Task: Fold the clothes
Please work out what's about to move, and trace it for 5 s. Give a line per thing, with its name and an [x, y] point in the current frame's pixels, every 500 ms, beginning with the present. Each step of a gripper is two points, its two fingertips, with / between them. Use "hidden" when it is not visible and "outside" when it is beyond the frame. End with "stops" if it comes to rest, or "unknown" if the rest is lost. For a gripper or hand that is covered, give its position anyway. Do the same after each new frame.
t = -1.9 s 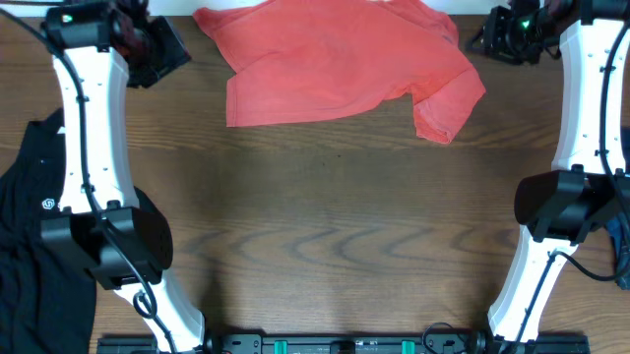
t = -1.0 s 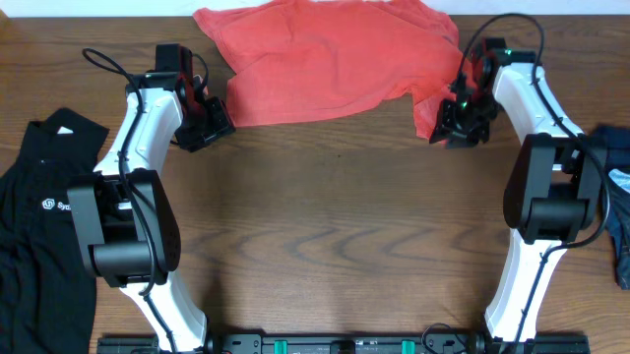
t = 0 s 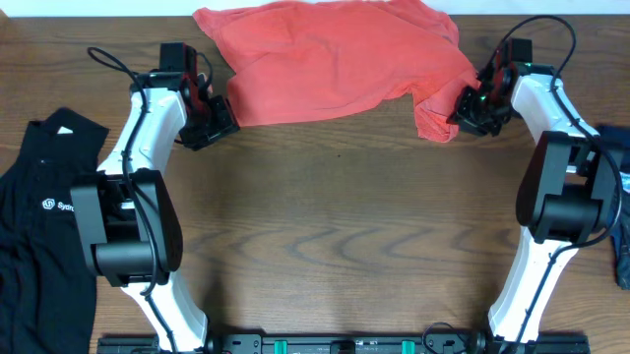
red t-shirt: [341, 59] [339, 59] [339, 59] [338, 60] [335, 65] [338, 72] [339, 78] [339, 81] [339, 109] [341, 124] [341, 142]
robot's left gripper: [215, 139]/[238, 128] [222, 140]/[250, 127] [234, 127]/[248, 119] [240, 125]/[241, 124] [218, 123]/[218, 123] [210, 126]/[211, 125] [193, 127]/[194, 127] [185, 135]/[186, 134] [189, 176]/[190, 175] [200, 222]/[201, 222] [202, 249]/[203, 248]
robot's right gripper: [448, 120]/[456, 125] [443, 123]/[443, 123] [442, 125]/[442, 125] [442, 125]/[442, 125] [455, 131]/[455, 131] [485, 119]/[485, 119] [498, 133]/[498, 133] [515, 125]/[515, 125] [496, 173]/[496, 173] [485, 212]/[485, 212] [487, 233]/[487, 233]

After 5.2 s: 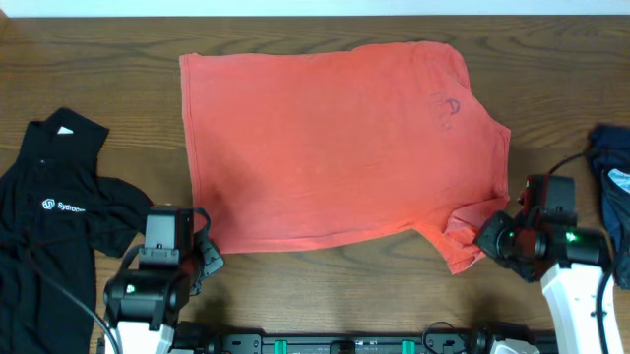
red t-shirt: [342, 148] [342, 153] [346, 161] [346, 161] [346, 153] [344, 141] [344, 136] stops
robot's left gripper: [201, 255]/[202, 254] [201, 258]/[202, 257] [194, 252]/[195, 251] [191, 245]/[192, 244] [183, 223]/[184, 223] [184, 209]/[184, 209] [191, 191]/[192, 191] [186, 173]/[187, 172] [189, 159]/[190, 159] [181, 156]/[203, 139] [191, 146]/[212, 133]
robot's right gripper: [486, 242]/[486, 242] [487, 249]/[487, 249] [488, 269]/[488, 269] [499, 253]/[499, 253] [505, 225]/[505, 225] [510, 179]/[510, 179] [503, 157]/[503, 157] [494, 144]/[494, 144] [488, 136]/[488, 136] [469, 126]/[490, 133] [483, 81]/[517, 90]

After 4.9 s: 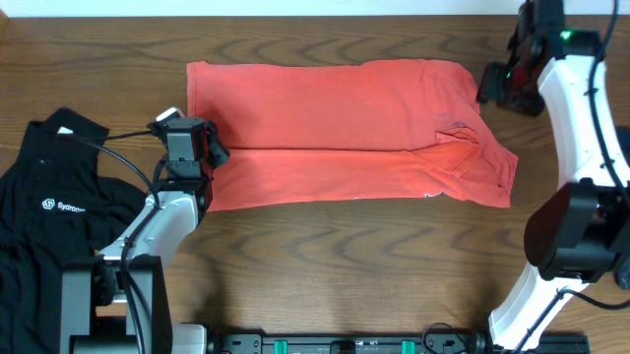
red t-shirt: [345, 135] [345, 135] [345, 135] [345, 135] [345, 135] [345, 135] [345, 135] [345, 135] [345, 135] [345, 136] [343, 158]
robot's left gripper: [187, 151]/[210, 135] [185, 104]/[204, 93] [201, 132]/[208, 129] [191, 181]/[211, 171] [190, 204]/[217, 190] [189, 203]/[217, 188] [189, 207]/[218, 192] [195, 225]/[228, 202] [209, 196]/[219, 186] [216, 200]/[216, 199] [209, 231]/[209, 230]
robot's right gripper: [481, 92]/[514, 100] [481, 82]/[512, 87] [473, 117]/[493, 120] [457, 128]/[484, 133] [439, 196]/[486, 210] [467, 192]/[504, 223] [472, 202]/[489, 218] [472, 199]/[488, 216] [480, 210]/[482, 212] [485, 212]/[485, 212] [491, 218]/[491, 218]

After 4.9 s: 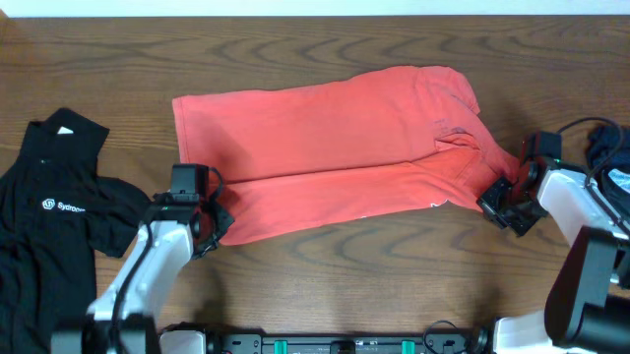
red t-shirt: [343, 153] [343, 171] [342, 188] [342, 193] stops
robot's left gripper: [214, 230]/[214, 229] [204, 237]/[205, 236] [205, 265]/[206, 264] [203, 266]/[204, 265] [196, 274]/[211, 257] [194, 250]/[209, 233] [190, 218]/[213, 199] [194, 164]/[217, 147] [181, 151]/[202, 133] [173, 155]/[193, 137] [178, 148]/[184, 142]
robot's right gripper: [488, 217]/[488, 217] [488, 248]/[488, 248] [490, 268]/[490, 268] [491, 273]/[491, 273] [480, 258]/[502, 291] [495, 188]/[531, 219] [460, 169]/[508, 183] [454, 123]/[503, 125] [448, 103]/[494, 97] [446, 109]/[488, 103] [434, 112]/[467, 107]

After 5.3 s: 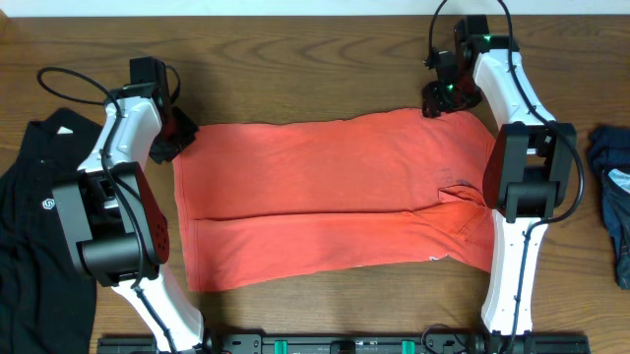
red t-shirt: [343, 195] [343, 195] [344, 195] [345, 196] [346, 191] [347, 189] [348, 189] [348, 188] [352, 192] [355, 200] [357, 211]
robot's left gripper: [174, 153]/[184, 144] [170, 156]/[189, 138] [180, 138]/[193, 124] [190, 134]/[191, 133] [196, 140]/[196, 139] [188, 125]/[189, 125] [186, 127]/[187, 127] [182, 134]/[183, 134] [175, 137]/[176, 137] [185, 158]/[186, 158] [185, 163]/[186, 162]
robot's right gripper: [426, 113]/[446, 108] [422, 116]/[448, 109] [426, 123]/[446, 118] [435, 124]/[435, 124] [436, 108]/[436, 108] [446, 93]/[446, 93] [454, 99]/[454, 99] [463, 111]/[463, 111] [466, 105]/[466, 105] [466, 141]/[466, 141] [466, 171]/[466, 171]

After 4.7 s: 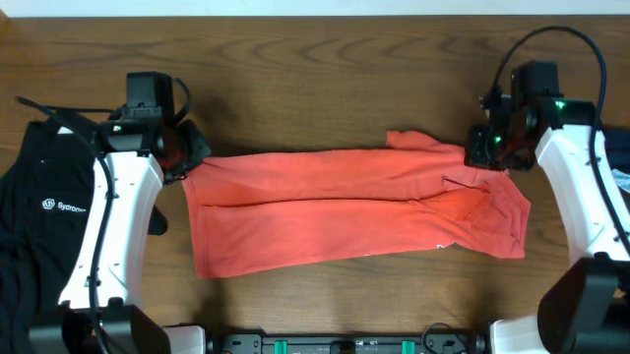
red t-shirt: [355, 206] [358, 214] [361, 220] [366, 222] [366, 222] [366, 222] [366, 222] [366, 222] [366, 219] [376, 199] [378, 196]
robot's left gripper: [191, 157]/[192, 157] [185, 191]/[186, 190] [182, 209]/[183, 208] [181, 207]/[182, 207] [188, 227]/[189, 227] [195, 241]/[196, 241] [195, 235]/[195, 234] [195, 237]/[196, 237] [193, 210]/[194, 209] [184, 168]/[185, 167] [189, 147]/[190, 146]
robot's right gripper: [468, 160]/[468, 160] [467, 178]/[467, 178] [490, 186]/[490, 186] [498, 184]/[498, 184] [487, 208]/[487, 208] [487, 208]/[487, 208] [483, 221]/[483, 221] [483, 220]/[483, 220] [484, 210]/[484, 210] [516, 133]/[516, 133] [481, 134]/[481, 134]

